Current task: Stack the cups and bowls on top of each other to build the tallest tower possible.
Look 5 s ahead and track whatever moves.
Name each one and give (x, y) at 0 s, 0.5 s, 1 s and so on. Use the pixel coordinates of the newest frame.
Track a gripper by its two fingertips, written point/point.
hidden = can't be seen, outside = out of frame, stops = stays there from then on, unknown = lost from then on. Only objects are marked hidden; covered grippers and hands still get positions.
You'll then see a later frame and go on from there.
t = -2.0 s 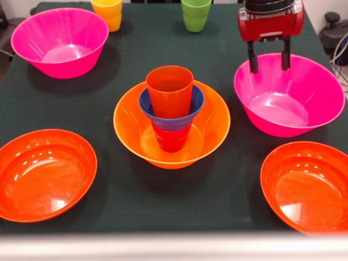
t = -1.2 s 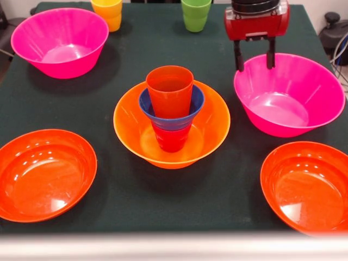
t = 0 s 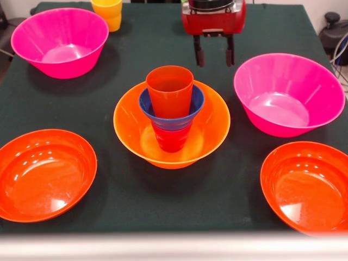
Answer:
pink plastic bowl: (289, 95) (289, 95) (289, 95) (289, 95) (289, 95) (289, 95) (288, 90) (293, 91) (293, 86) (289, 64) (296, 50)
gripper: (230, 65)/(209, 65) (231, 67)/(210, 67) (242, 67)/(220, 68) (251, 69)/(230, 70) (255, 77)/(234, 79) (254, 84)/(234, 85) (248, 90)/(248, 90) (250, 92)/(250, 92) (251, 89)/(250, 89) (241, 62)/(241, 62) (248, 47)/(248, 47)

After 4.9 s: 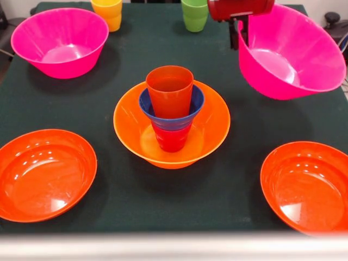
pink plastic bowl: (291, 52) (318, 39) (335, 23) (339, 9) (326, 8) (304, 18) (286, 29) (275, 30) (260, 30) (239, 31) (217, 31)
gripper: (244, 47)/(244, 47) (271, 42)/(271, 42) (293, 15)/(293, 15) outside outside (248, 3)/(248, 3) (224, 22)/(224, 22) (212, 25)/(212, 25) (194, 27)/(194, 27) (171, 27)/(171, 27) (150, 29)/(150, 29)

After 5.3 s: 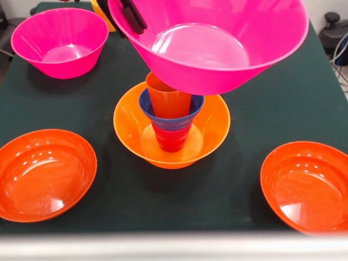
pink plastic bowl: (207, 32) (196, 38) (187, 42) (181, 44) (174, 45) (161, 47) (149, 46) (151, 34) (152, 20) (150, 19) (152, 22)
gripper: (137, 32)/(137, 32) (127, 42)/(127, 42) (120, 44)/(120, 44) (116, 45)/(116, 45) (113, 47)/(113, 47) (101, 50)/(101, 50) (94, 49)/(94, 49) (99, 36)/(99, 36) (95, 10)/(95, 10) (93, 16)/(93, 16) (99, 19)/(99, 19)

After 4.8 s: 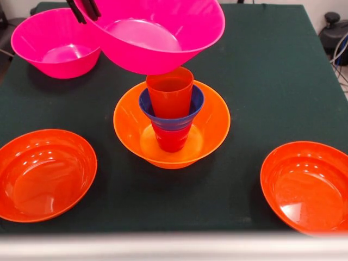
pink plastic bowl: (150, 22) (155, 22) (158, 21) (170, 19) (186, 28) (198, 39) (192, 48) (180, 49) (173, 53) (169, 54) (166, 50)
gripper: (95, 18)/(95, 18) (102, 19)/(102, 19) (103, 19)/(103, 19) (116, 16)/(116, 16) (133, 30)/(133, 30) (146, 48)/(146, 48) (143, 60)/(143, 60) (133, 68)/(133, 68) (126, 72)/(126, 72) (120, 74)/(120, 74) (118, 71)/(118, 71)

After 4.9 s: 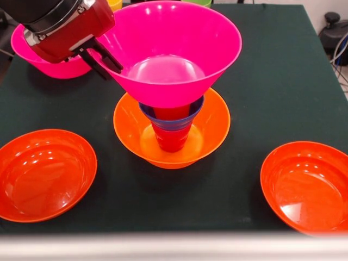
pink plastic bowl: (167, 53) (160, 38) (155, 28) (155, 25) (160, 26) (163, 26) (165, 28) (163, 28) stops
gripper: (118, 71)/(118, 71) (111, 55)/(111, 55) (106, 43)/(106, 43) (110, 42)/(110, 42) (117, 43)/(117, 43) (121, 43)/(121, 43) (122, 45)/(122, 45) (129, 55)/(129, 55) (129, 55)/(129, 55) (129, 55)/(129, 55) (127, 57)/(127, 57)

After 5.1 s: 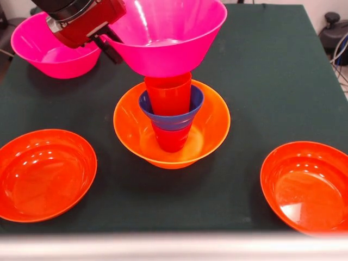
pink plastic bowl: (162, 30) (159, 41) (150, 45) (137, 51) (136, 52) (169, 66) (169, 56) (172, 59) (172, 62) (160, 72) (160, 72)
orange plastic cup: (169, 91) (169, 91) (166, 90) (167, 91) (168, 92) (165, 131) (152, 126) (154, 126) (157, 128) (170, 129) (171, 129)
blue plastic cup: (171, 109) (171, 109) (172, 109) (172, 110) (172, 111) (166, 138) (160, 131) (159, 129) (162, 131) (173, 133) (173, 133)
red plastic cup: (172, 130) (172, 130) (172, 130) (172, 132) (172, 133) (171, 142) (173, 139) stops
gripper: (127, 57)/(127, 57) (120, 62)/(120, 62) (118, 63)/(114, 66) (127, 57)/(105, 71) (127, 57)/(105, 71) (118, 62)/(118, 62) (119, 62)/(119, 62) (119, 62)/(119, 62) (122, 62)/(120, 63) (134, 55)/(111, 70) (134, 55)/(111, 70)

